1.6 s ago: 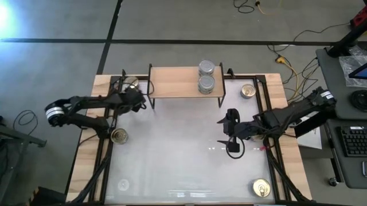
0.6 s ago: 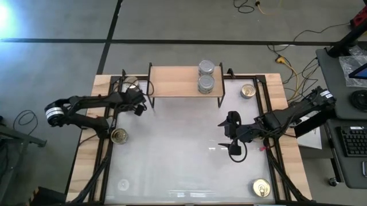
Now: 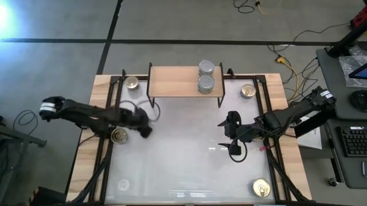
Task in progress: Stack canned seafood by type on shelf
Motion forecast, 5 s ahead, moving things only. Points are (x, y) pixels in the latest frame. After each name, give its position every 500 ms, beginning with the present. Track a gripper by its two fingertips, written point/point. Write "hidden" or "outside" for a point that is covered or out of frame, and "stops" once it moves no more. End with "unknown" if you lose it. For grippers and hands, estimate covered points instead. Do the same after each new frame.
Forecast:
silver can: (147, 114) (158, 125) (170, 135) (181, 145) (183, 146) (185, 147) (187, 144) (187, 144) (189, 144) (190, 144) (192, 145)
robot's left gripper: (144, 127)/(144, 127) (155, 149)/(155, 149) (156, 142)/(156, 142) (183, 135)/(183, 135) (167, 151)/(167, 151) (177, 150)/(177, 150) (176, 142)/(176, 142) (172, 150)/(172, 150) (181, 145)/(181, 145) (185, 145)/(185, 145) (185, 144)/(185, 144)
robot's right gripper: (218, 143)/(218, 127) (217, 144)/(217, 127) (213, 147)/(212, 131) (212, 148)/(211, 131) (204, 155)/(202, 139) (199, 157)/(196, 142) (199, 148)/(197, 133) (198, 148)/(197, 134) (194, 149)/(193, 135) (191, 152)/(190, 138) (191, 152)/(189, 138)

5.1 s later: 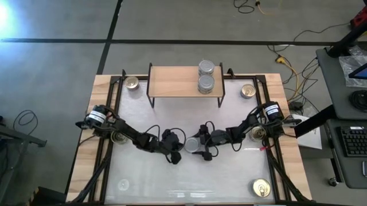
silver can: (192, 145) (202, 122) (206, 93) (206, 80) (207, 79) (208, 78) (209, 77) (207, 78) stops
robot's left gripper: (185, 144)/(185, 144) (179, 131)/(179, 131) (191, 91)/(191, 91) (204, 76)/(204, 76) (206, 73)/(206, 73) (208, 74)/(208, 74) (209, 73)/(209, 73) (211, 77)/(211, 77) (208, 81)/(208, 81) stops
robot's right gripper: (191, 152)/(190, 138) (201, 136)/(200, 121) (205, 91)/(209, 78) (204, 85)/(208, 73) (203, 85)/(207, 74) (204, 84)/(209, 73) (205, 84)/(210, 73) (203, 86)/(207, 75) (202, 86)/(207, 75) (204, 87)/(208, 75) (207, 88)/(211, 75)

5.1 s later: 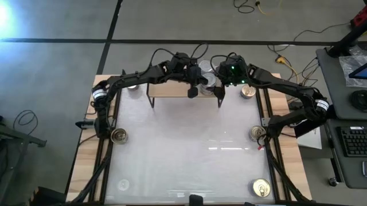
robot's left gripper: (206, 80)/(206, 80) (205, 80)/(205, 80) (203, 79)/(203, 79) (202, 80)/(202, 80) (202, 80)/(202, 80) (202, 80)/(202, 80) (202, 80)/(202, 80) (204, 77)/(204, 77) (187, 85)/(187, 85) (155, 82)/(155, 82) (147, 82)/(147, 82)
robot's right gripper: (207, 87)/(211, 75) (207, 89)/(210, 77) (203, 87)/(207, 74) (203, 88)/(207, 75) (203, 89)/(207, 76) (206, 91)/(209, 78) (208, 88)/(212, 75) (214, 85)/(219, 72) (217, 91)/(222, 78) (220, 90)/(229, 79) (222, 90)/(231, 79)

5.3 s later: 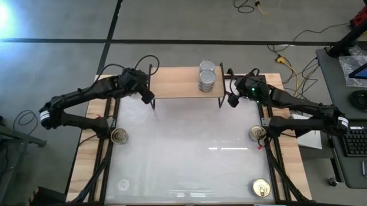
robot's left gripper: (147, 83)/(147, 83) (144, 76)/(144, 76) (153, 72)/(153, 72) (151, 72)/(151, 72) (140, 79)/(140, 79) (133, 80)/(133, 80) (135, 80)/(135, 80) (136, 78)/(136, 78) (131, 75)/(131, 75) (132, 82)/(132, 82) (132, 98)/(132, 98)
robot's right gripper: (225, 90)/(234, 79) (225, 90)/(234, 79) (225, 92)/(233, 81) (227, 92)/(237, 81) (225, 91)/(235, 84) (224, 89)/(233, 81) (232, 93)/(241, 85) (232, 93)/(241, 84) (232, 93)/(241, 84) (232, 93)/(240, 84) (230, 102)/(235, 91)

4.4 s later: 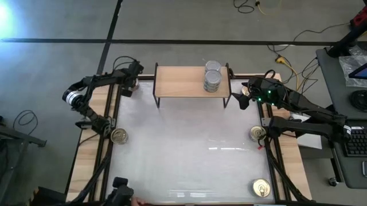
gold pull-tab can: (132, 84) hidden hidden hidden hidden hidden (170, 140) (173, 140) stops
robot's left gripper: (131, 81)/(131, 81) (132, 94)/(132, 94) (137, 110)/(137, 110) (152, 125)/(152, 125) (167, 139)/(167, 139) (150, 133)/(150, 133) (157, 138)/(157, 138) (166, 145)/(166, 145) (158, 145)/(158, 145) (167, 137)/(167, 137) (167, 148)/(167, 148)
robot's right gripper: (232, 93)/(241, 84) (230, 100)/(236, 90) (226, 106)/(230, 93) (211, 125)/(212, 110) (204, 151)/(204, 135) (186, 156)/(190, 141) (176, 150)/(181, 137) (178, 146)/(183, 133) (184, 149)/(188, 135) (175, 149)/(180, 135) (181, 147)/(185, 133)

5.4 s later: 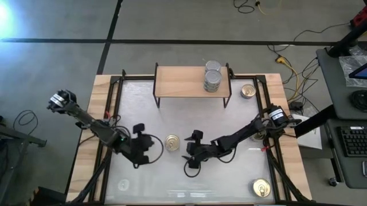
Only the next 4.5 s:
gold pull-tab can: (172, 143) (172, 143) (172, 143) (172, 143) (170, 143) (171, 144) (169, 140) (166, 123) (167, 104) (168, 85)
robot's left gripper: (154, 143)/(154, 143) (152, 139)/(152, 140) (153, 136)/(155, 146) (161, 135)/(163, 149) (168, 138)/(169, 152) (171, 140)/(172, 153) (170, 139)/(171, 152) (165, 113)/(168, 127) (165, 82)/(168, 94) (168, 76)/(171, 88)
robot's right gripper: (182, 155)/(184, 140) (180, 157)/(181, 143) (180, 156)/(182, 141) (180, 148)/(183, 135) (177, 145)/(181, 132) (176, 147)/(179, 133) (178, 147)/(181, 132) (177, 128)/(179, 110) (171, 96)/(173, 83) (167, 76)/(168, 73)

